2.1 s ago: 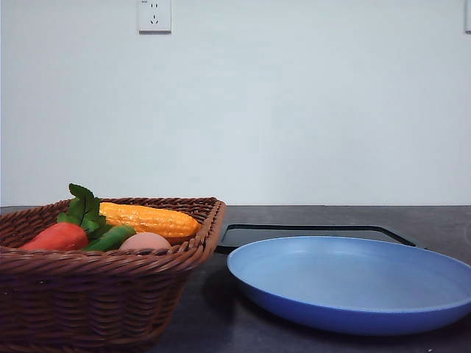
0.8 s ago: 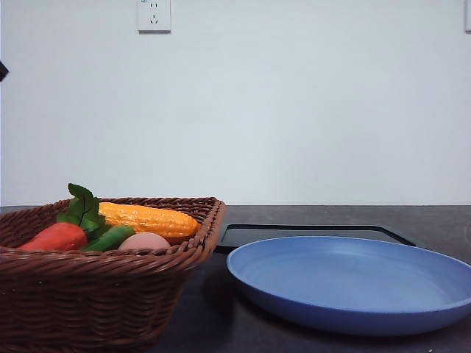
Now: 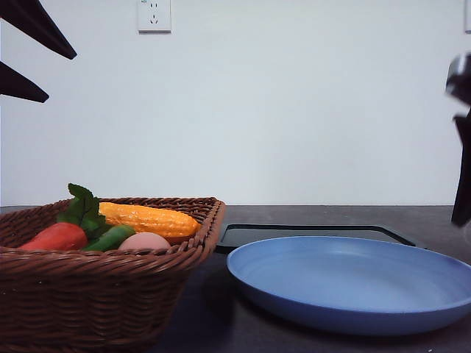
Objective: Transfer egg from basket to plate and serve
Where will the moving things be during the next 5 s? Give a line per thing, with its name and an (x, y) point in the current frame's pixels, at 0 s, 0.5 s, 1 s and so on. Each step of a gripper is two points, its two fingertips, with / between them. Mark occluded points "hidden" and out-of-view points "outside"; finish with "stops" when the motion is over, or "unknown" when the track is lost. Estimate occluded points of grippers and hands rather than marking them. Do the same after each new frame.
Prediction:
brown egg: (145, 249) (145, 249) (145, 249) (145, 249) (145, 249) (143, 250) (127, 253) (80, 263) hidden (110, 257) (159, 232)
blue plate: (355, 284) (355, 284) (361, 274) (365, 259) (368, 236) (370, 220) (372, 214) (384, 187) (383, 187) (383, 187) (373, 187)
left gripper: (75, 57)/(47, 99) (75, 57)/(47, 99) (100, 45)/(61, 108) (126, 88)/(77, 145) (156, 178)/(98, 210) (177, 244)/(115, 256) (164, 249)/(120, 255) (127, 265)/(75, 271) (101, 275)/(50, 278) (122, 269)/(74, 272) (180, 241)/(129, 249)
right gripper: (456, 224)/(470, 229) (433, 271)/(453, 278) (448, 258)/(466, 267) (457, 241)/(470, 251) (460, 218)/(470, 229) (463, 201)/(470, 213) (463, 199)/(470, 211) outside outside outside outside

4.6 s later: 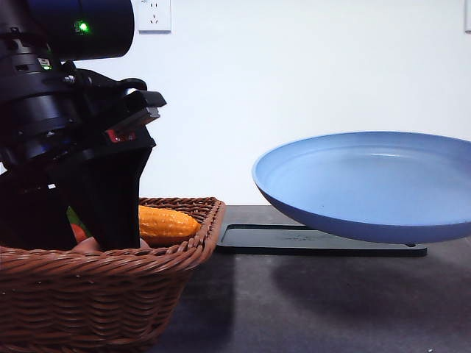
brown egg: (110, 257) (177, 223) (243, 189) (310, 154) (315, 154) (320, 153) (321, 157) (301, 179) (281, 201) (266, 219) (264, 219)
blue plate: (383, 187) (369, 187) (355, 188) (341, 188) (333, 179) (325, 169) (317, 166) (315, 188) (313, 209) (311, 227) (311, 227)
left gripper: (127, 268)/(80, 271) (199, 231)/(147, 241) (271, 195)/(215, 211) (344, 159)/(283, 181) outside outside outside outside outside outside (86, 8)/(80, 10)
right gripper: outside outside outside (434, 180)/(452, 193) (416, 172)/(431, 181) (398, 163)/(410, 170) (383, 160)/(393, 165) (376, 179)/(390, 187) (370, 199)/(387, 208) (375, 196)/(394, 206) (391, 117)/(401, 121)

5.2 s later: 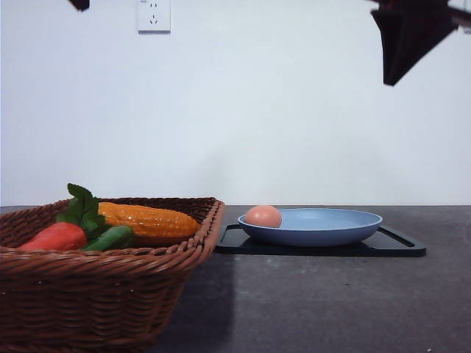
left gripper: (86, 8)/(80, 10) (58, 29)/(52, 33) (39, 56)/(33, 63) (29, 71)/(23, 79) outside outside outside outside outside outside outside
right gripper: (387, 84)/(392, 85) (393, 48)/(400, 51) (400, 61)/(405, 66) (404, 68)/(408, 74) (404, 67)/(407, 74) (403, 67)/(407, 74) (403, 67)/(407, 74) (403, 67)/(407, 74) outside outside outside

